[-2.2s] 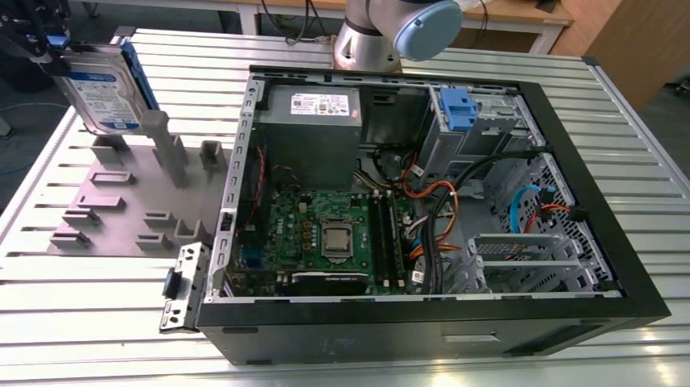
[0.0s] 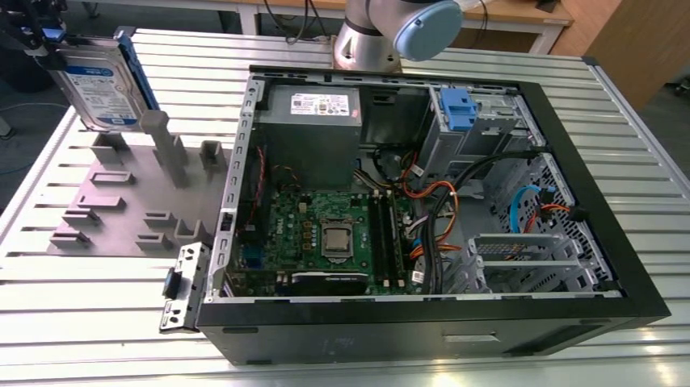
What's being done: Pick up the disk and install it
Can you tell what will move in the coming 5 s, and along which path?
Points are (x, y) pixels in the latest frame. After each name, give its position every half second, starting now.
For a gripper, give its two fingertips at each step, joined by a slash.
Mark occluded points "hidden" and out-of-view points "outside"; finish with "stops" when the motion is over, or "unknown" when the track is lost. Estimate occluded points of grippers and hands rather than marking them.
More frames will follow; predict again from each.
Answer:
hard disk in blue caddy: (103, 84) (103, 83) (102, 81) (101, 80) (100, 79) (99, 77) (99, 75) (98, 73) (97, 71) stops
gripper: (68, 55)/(58, 68) (67, 53)/(57, 66) (65, 50)/(55, 63) (64, 49)/(54, 62) (64, 48)/(54, 61) (64, 48)/(54, 61) (63, 46)/(53, 59) (60, 42)/(50, 55) (59, 41)/(49, 54) (57, 38)/(47, 51) (56, 36)/(46, 49)

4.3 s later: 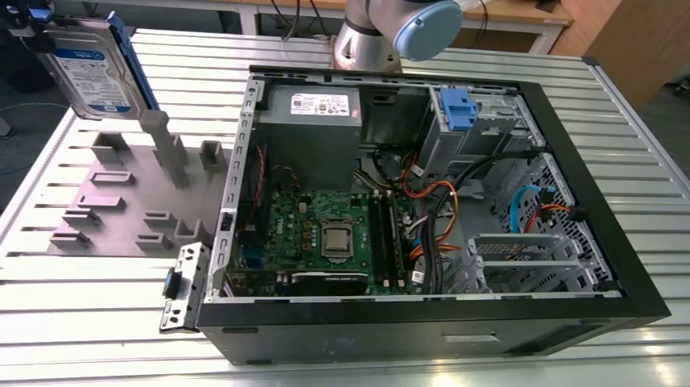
hard disk in blue caddy: (96, 70) (95, 69) (94, 67) (94, 66) (93, 65) (92, 63) (91, 62) (90, 60) stops
gripper: (58, 39)/(48, 52) (57, 37)/(46, 50) (56, 35)/(45, 48) (55, 34)/(45, 47) (54, 32)/(43, 44) (53, 31)/(43, 43) (52, 28)/(41, 41) (51, 26)/(40, 39) stops

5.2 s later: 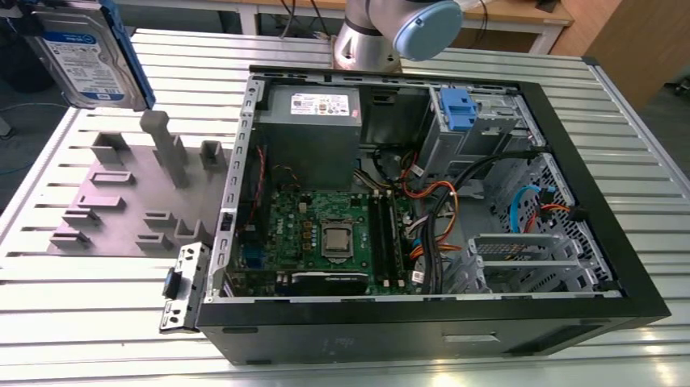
hard disk in blue caddy: (87, 56) (87, 55) (87, 54) (86, 53) (86, 53) (85, 50) (83, 47) (80, 41) stops
gripper: (48, 22)/(37, 34) (47, 21)/(36, 33) (46, 19)/(35, 32) (46, 18)/(35, 31) (45, 17)/(34, 30) (45, 17)/(34, 29) (42, 12)/(31, 25) (38, 4)/(26, 17) stops

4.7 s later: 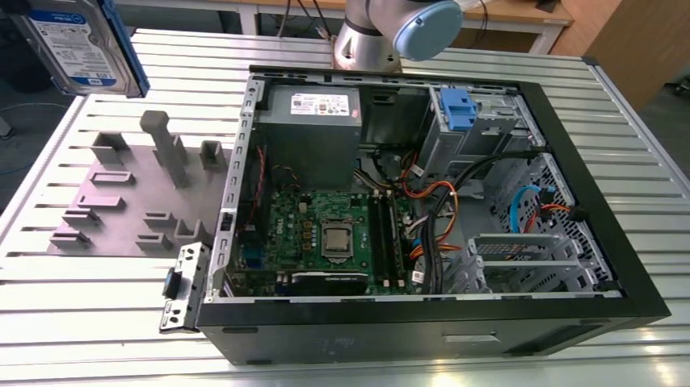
hard disk in blue caddy: (79, 40) (77, 36) (75, 33) (74, 30) (73, 28) (73, 27) (72, 26) stops
gripper: (36, 1)/(23, 13) (35, 0)/(23, 13) outside/(20, 9) outside/(16, 2) outside outside outside stops

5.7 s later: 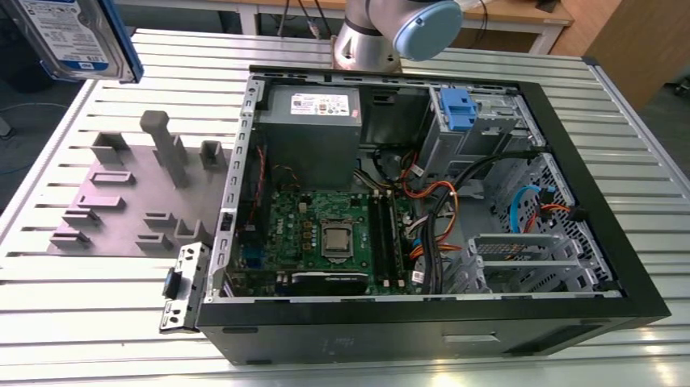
hard disk in blue caddy: (69, 22) (69, 20) (68, 19) (68, 18) (67, 17) (67, 16) (67, 16) (66, 15) (64, 10) (62, 8) (60, 6)

